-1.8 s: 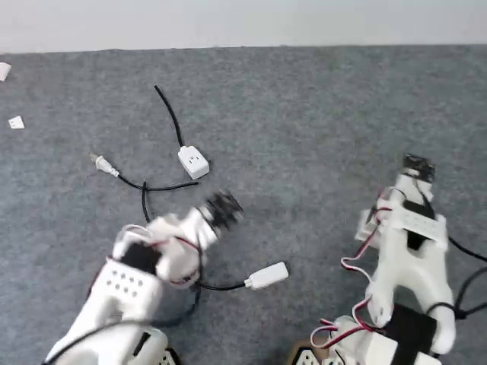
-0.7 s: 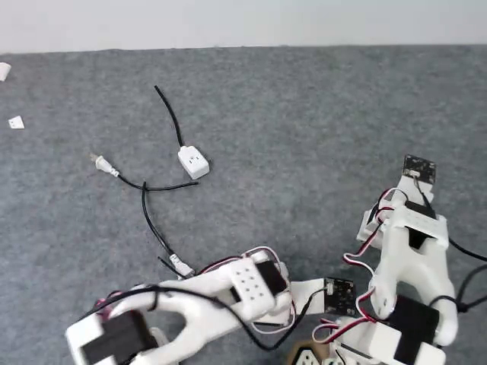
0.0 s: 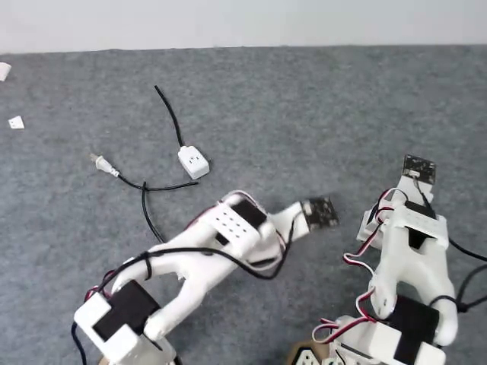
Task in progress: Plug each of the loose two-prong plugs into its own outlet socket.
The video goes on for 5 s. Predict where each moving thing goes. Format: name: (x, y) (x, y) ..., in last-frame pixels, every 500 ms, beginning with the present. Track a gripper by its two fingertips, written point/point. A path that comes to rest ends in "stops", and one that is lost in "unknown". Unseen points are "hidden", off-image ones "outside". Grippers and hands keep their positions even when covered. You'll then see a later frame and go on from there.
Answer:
white outlet socket with black cord: hidden hidden hidden (251, 201) (244, 191) (244, 190) (242, 189) (240, 190) (234, 193) stops
left gripper: (257, 246)/(253, 233) (242, 218)/(235, 206) (242, 215)/(235, 202) (248, 212)/(240, 197) (243, 204)/(233, 188) (243, 203)/(233, 187) (243, 203)/(230, 187) (242, 206)/(226, 191) (241, 209)/(221, 196) (243, 211)/(216, 201) (252, 211)/(212, 207)

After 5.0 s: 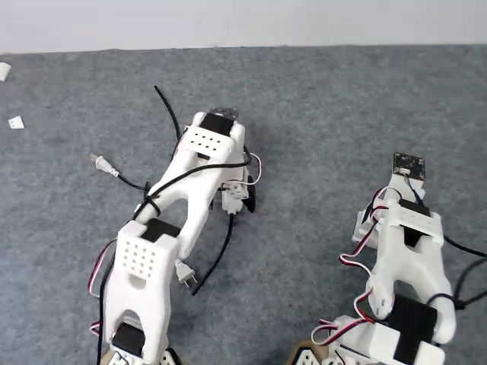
left gripper: (252, 211)/(212, 207) (226, 204)/(183, 202) (116, 218)/(78, 232) (94, 239)/(62, 259) (83, 250)/(53, 275) (86, 247)/(57, 272) (88, 248)/(58, 273) (88, 248)/(58, 273) (88, 248)/(58, 273) (89, 247)/(59, 273) (103, 244)/(76, 262)
right gripper: (380, 237)/(390, 240) (380, 237)/(390, 240) (380, 237)/(390, 240) (283, 247)/(292, 243) (198, 269)/(209, 258) (173, 278)/(192, 263) (173, 274)/(191, 260) (172, 271)/(188, 259) (174, 268)/(184, 260) (191, 238)/(201, 230) (211, 221)/(220, 214)

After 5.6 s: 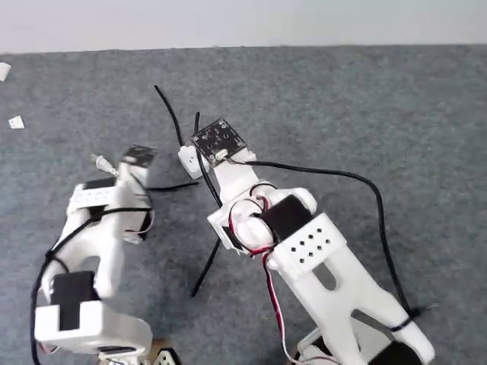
left gripper: (143, 234)/(126, 230) (158, 241)/(145, 235) (172, 247)/(164, 240) (163, 244)/(155, 239) (154, 241)/(145, 237) (148, 240)/(139, 236) stops
right gripper: (237, 228)/(247, 221) (234, 233)/(243, 225) (230, 237)/(239, 230) (230, 220)/(237, 212) (229, 203)/(236, 193) (231, 188)/(237, 178) (229, 193)/(235, 183) (227, 198)/(231, 188) stops

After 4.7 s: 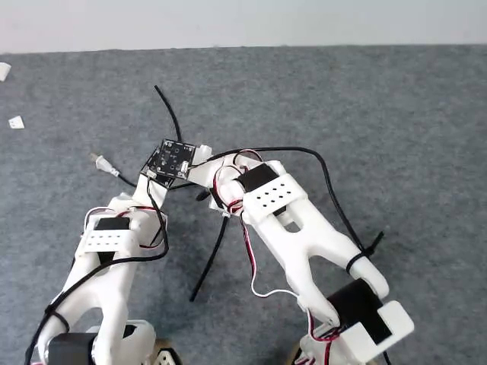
white two-prong plug with black cord: hidden hidden hidden hidden (226, 182) (225, 199) (224, 211) hidden hidden hidden hidden
left gripper: (147, 240)/(138, 236) (147, 240)/(138, 236) (147, 240)/(138, 236) (147, 240)/(138, 236) (147, 240)/(138, 236) (147, 240)/(138, 236) (145, 240)/(135, 236) (142, 240)/(133, 236) (141, 240)/(131, 236) (139, 240)/(129, 236) (137, 240)/(127, 236)
right gripper: (226, 198)/(231, 188) (229, 196)/(236, 186) (232, 193)/(241, 185) (234, 192)/(245, 184) (241, 197)/(256, 189) (247, 200)/(263, 192) (241, 211)/(259, 202) (215, 219)/(233, 215) (210, 220)/(228, 215) (204, 220)/(223, 215) (199, 221)/(218, 215)

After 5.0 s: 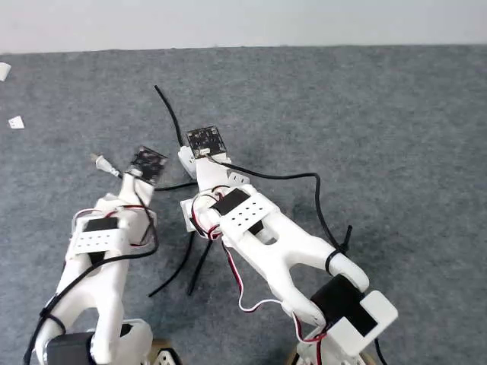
white two-prong plug with black cord: hidden hidden hidden hidden (191, 219) (209, 207) (240, 187) (266, 186) (285, 212) stops
left gripper: (137, 240)/(127, 236) (122, 233)/(106, 233) (107, 226)/(84, 230) (102, 224)/(77, 230) (99, 223)/(74, 230) stops
right gripper: (199, 221)/(218, 215) (205, 223)/(212, 212) (210, 225)/(207, 209) (203, 225)/(198, 210) (193, 223)/(189, 212) (207, 205)/(206, 197) (237, 175)/(242, 171) (262, 165)/(270, 164) (280, 185)/(288, 183) (281, 205)/(292, 200) (282, 220)/(296, 212)

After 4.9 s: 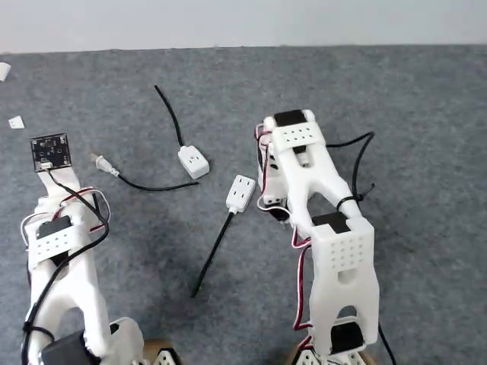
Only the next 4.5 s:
right gripper: (282, 221)/(295, 213) (284, 217)/(298, 211) (284, 214)/(298, 208) (285, 210)/(298, 206) (285, 207)/(297, 204) (285, 204)/(297, 201) (284, 203)/(296, 200) (282, 211)/(296, 205) (279, 213)/(294, 206) (277, 214)/(292, 206)

